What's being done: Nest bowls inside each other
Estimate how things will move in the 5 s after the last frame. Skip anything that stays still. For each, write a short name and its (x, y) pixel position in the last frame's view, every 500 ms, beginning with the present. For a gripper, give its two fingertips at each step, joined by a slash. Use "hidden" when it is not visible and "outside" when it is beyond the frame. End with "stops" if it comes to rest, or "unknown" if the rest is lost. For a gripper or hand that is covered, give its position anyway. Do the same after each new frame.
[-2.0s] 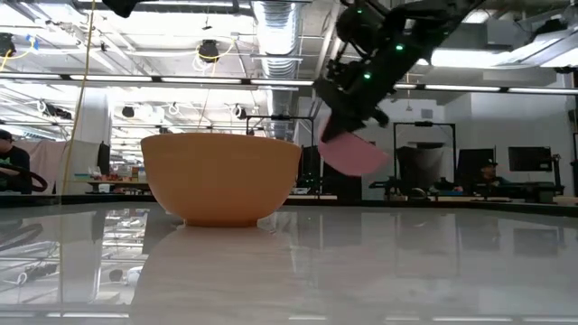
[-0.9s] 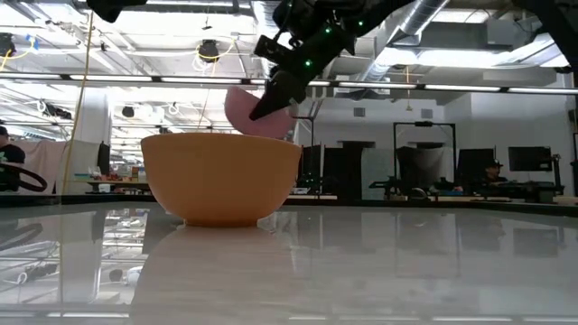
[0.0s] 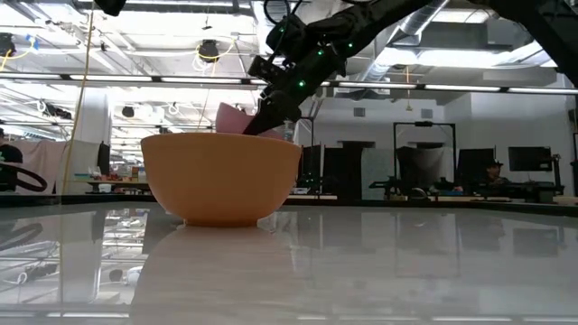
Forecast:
pink bowl: (248, 129) (239, 137) (238, 139) (238, 139) hidden hidden hidden hidden hidden hidden hidden
robot's left gripper: outside outside outside (150, 6)/outside (149, 7)/outside (150, 10)/outside (138, 41)/(128, 14) (134, 45)/(125, 20) stops
robot's right gripper: (243, 135)/(243, 135) (241, 132)/(241, 130) (230, 107)/(233, 107) (232, 112)/(233, 112) (230, 133)/(231, 132) (250, 76)/(251, 75) (337, 16)/(337, 17) outside outside outside outside

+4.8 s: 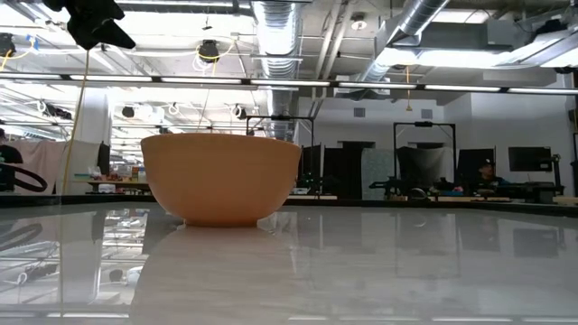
red bowl: hidden hidden hidden hidden (560, 178) (391, 179) (329, 150) (288, 88) (253, 90) (246, 117) (245, 125)
robot's right gripper: outside outside outside outside outside (410, 186)/(411, 186) (349, 151)/(350, 151) (308, 96)/(309, 97) (270, 100)/(271, 100) (266, 125)/(267, 126) (268, 135)/(269, 136)

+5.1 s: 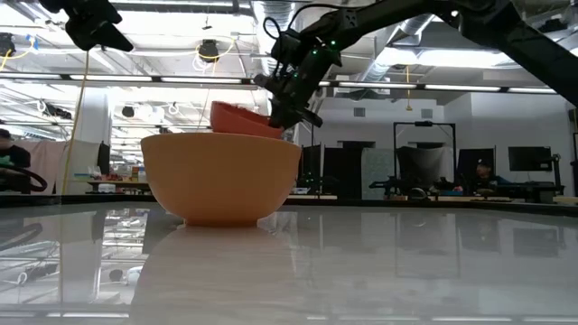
red bowl: (245, 125) (242, 135) (240, 144) stops
robot's right gripper: (267, 135)/(270, 137) (262, 131)/(271, 137) (255, 112)/(263, 119) (241, 114)/(245, 114) (286, 67)/(287, 68) (371, 44)/(373, 46) (351, 84)/(353, 87) (294, 93)/(298, 96) (261, 106)/(264, 109) (261, 119)/(265, 121) (261, 99)/(264, 102)

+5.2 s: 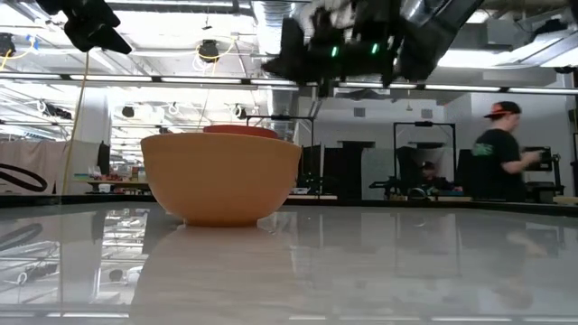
orange bowl: (220, 178) (220, 178) (225, 176) (244, 168) (250, 160) (244, 90) (248, 48) (246, 82) (246, 109) (247, 119) (244, 129)
robot's right gripper: (261, 65)/(264, 68) (294, 42)/(296, 50) (276, 141)/(291, 150) (278, 183)/(293, 189) (279, 178)/(281, 179) (277, 107)/(277, 108) (274, 45)/(274, 45) (267, 93)/(268, 93) (266, 118)/(266, 118) (269, 127)/(271, 128) (265, 124)/(272, 129)

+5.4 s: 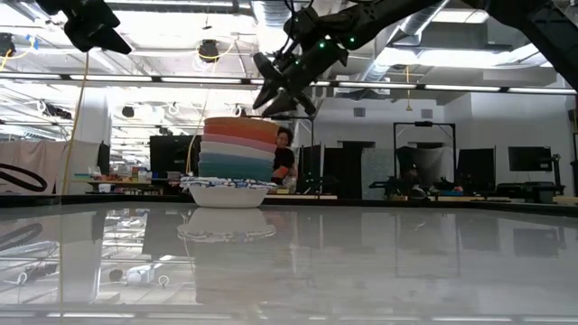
robot's left gripper: (130, 51)/(120, 27) (130, 51)/(120, 27) (130, 51)/(120, 27) (130, 51)/(120, 27) (131, 50)/(119, 29) (136, 52)/(127, 35) (135, 54)/(124, 36) (135, 54)/(123, 36) (136, 55)/(127, 38) (151, 48)/(154, 36) (143, 52)/(132, 24)
robot's right gripper: (253, 106)/(262, 114) (240, 47)/(246, 58) outside outside outside outside/(481, 4) (493, 0)/(478, 17) (487, 26)/(474, 41) (483, 43)/(470, 57) (477, 39)/(465, 53) (474, 43)/(463, 56)

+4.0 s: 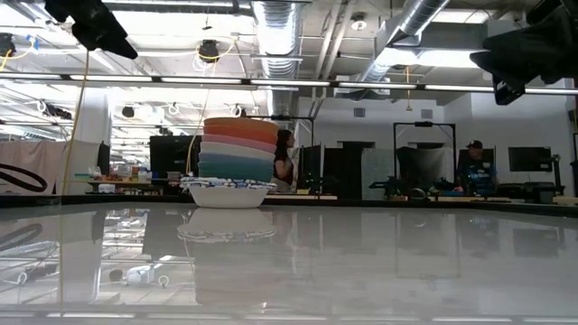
robot's left gripper: (136, 55)/(127, 38) (151, 48)/(154, 36) (143, 52)/(132, 24) (147, 89)/(137, 66) (143, 83)/(123, 59) stops
robot's right gripper: (483, 43)/(470, 57) (477, 39)/(465, 53) (474, 43)/(463, 56) (466, 68)/(457, 80) (466, 79)/(456, 87) stops

